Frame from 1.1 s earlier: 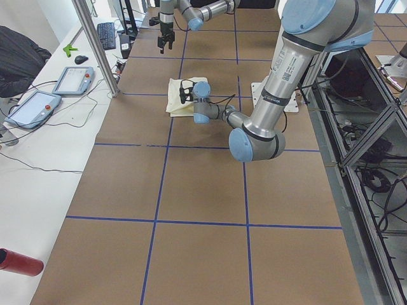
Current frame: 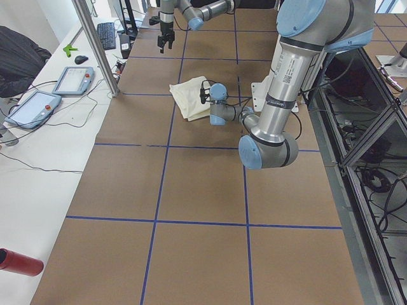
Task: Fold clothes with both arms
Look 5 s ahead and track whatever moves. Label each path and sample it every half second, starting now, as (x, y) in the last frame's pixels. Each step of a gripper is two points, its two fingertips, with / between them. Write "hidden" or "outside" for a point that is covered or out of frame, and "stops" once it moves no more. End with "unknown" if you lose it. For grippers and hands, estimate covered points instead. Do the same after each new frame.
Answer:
robot's left gripper: (218, 105)/(217, 90) (217, 106)/(217, 91) (192, 116)/(195, 101) (158, 144)/(167, 130) (146, 185)/(161, 170) (154, 207)/(168, 190) (166, 224)/(178, 204) (174, 221)/(184, 201) stops
robot's right gripper: (163, 54)/(170, 50) (164, 53)/(171, 49) (168, 45)/(173, 41) (177, 33)/(179, 27) (192, 19)/(191, 13) (201, 17)/(200, 12) (203, 17)/(202, 12) (203, 14)/(203, 9) (202, 9)/(203, 4) stops

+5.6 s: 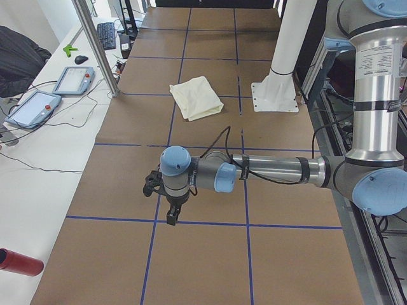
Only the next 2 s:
robot's left gripper: (174, 221)/(183, 200) (176, 216)/(181, 194) (175, 213)/(180, 191) stops

